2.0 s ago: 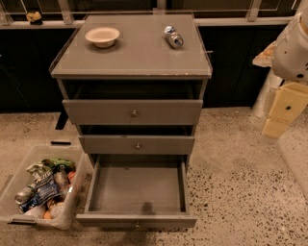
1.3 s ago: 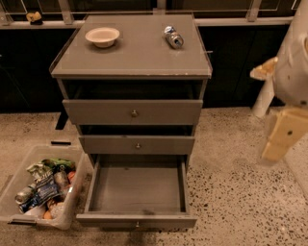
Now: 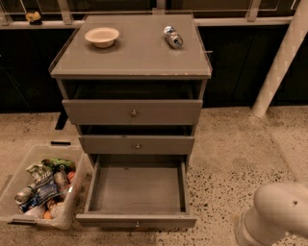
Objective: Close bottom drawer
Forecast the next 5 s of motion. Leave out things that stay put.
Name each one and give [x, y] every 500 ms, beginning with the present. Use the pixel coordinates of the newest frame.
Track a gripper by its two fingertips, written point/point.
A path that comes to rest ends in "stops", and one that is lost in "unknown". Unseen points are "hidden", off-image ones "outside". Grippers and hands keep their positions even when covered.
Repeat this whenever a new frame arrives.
white robot gripper with yellow fingers: [231, 222]/[243, 244] [224, 228]/[239, 244] [217, 234]/[234, 244] [209, 237]/[227, 244] [200, 234]/[217, 244] [205, 242]/[229, 244] [205, 244]/[236, 244] [205, 236]/[236, 244] [198, 235]/[230, 244] [197, 234]/[230, 244] [197, 234]/[227, 244]

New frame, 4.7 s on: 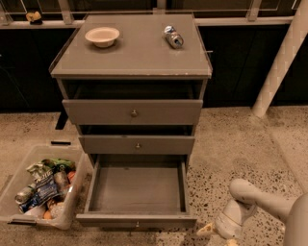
white robot gripper with yellow fingers: [197, 234]/[230, 244] [198, 234]/[226, 244] [196, 236]/[222, 244] [192, 238]/[218, 244] [189, 240]/[215, 244] [183, 237]/[206, 244] [181, 236]/[203, 244] [180, 238]/[199, 244] [179, 235]/[196, 244] [180, 234]/[196, 244] [183, 230]/[195, 244]

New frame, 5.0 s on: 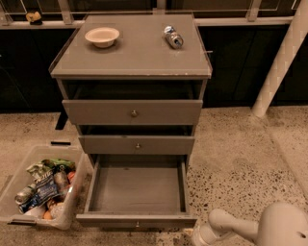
gray wooden drawer with metal knob: [138, 191] [138, 191] [138, 191] [138, 191] [138, 186] [138, 181] [138, 181] [138, 181] [138, 181] [138, 180] [139, 178]
white robot gripper with yellow fingers: [183, 230]/[195, 244] [182, 226]/[191, 244] [171, 226]/[177, 244] [160, 228]/[165, 244] [163, 222]/[166, 244] [164, 218]/[164, 244] [152, 219]/[152, 244] [142, 220]/[143, 244] [142, 220]/[143, 244] [152, 215]/[146, 244] [161, 209]/[152, 240]

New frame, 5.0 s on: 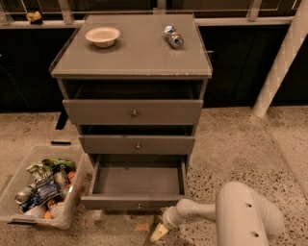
gray wooden drawer with metal knob: [139, 178] [139, 175] [139, 171] [139, 167] [139, 165] [140, 160] [140, 159] stops
white robot gripper with yellow fingers: [161, 209]/[152, 240] [159, 205]/[148, 238] [151, 200]/[140, 233] [145, 195]/[134, 226] [150, 189]/[136, 218] [155, 177]/[138, 208] [155, 172]/[138, 202] [154, 175]/[137, 207] [154, 177]/[137, 208] [156, 177]/[139, 206] [158, 174]/[140, 203]

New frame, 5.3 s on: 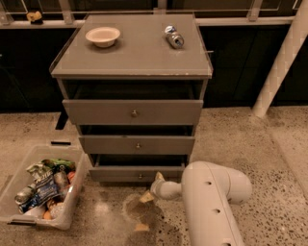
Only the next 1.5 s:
white robot gripper with yellow fingers: [158, 172]/[140, 201] [159, 167]/[141, 195] [160, 162]/[141, 189] [161, 159]/[141, 184]

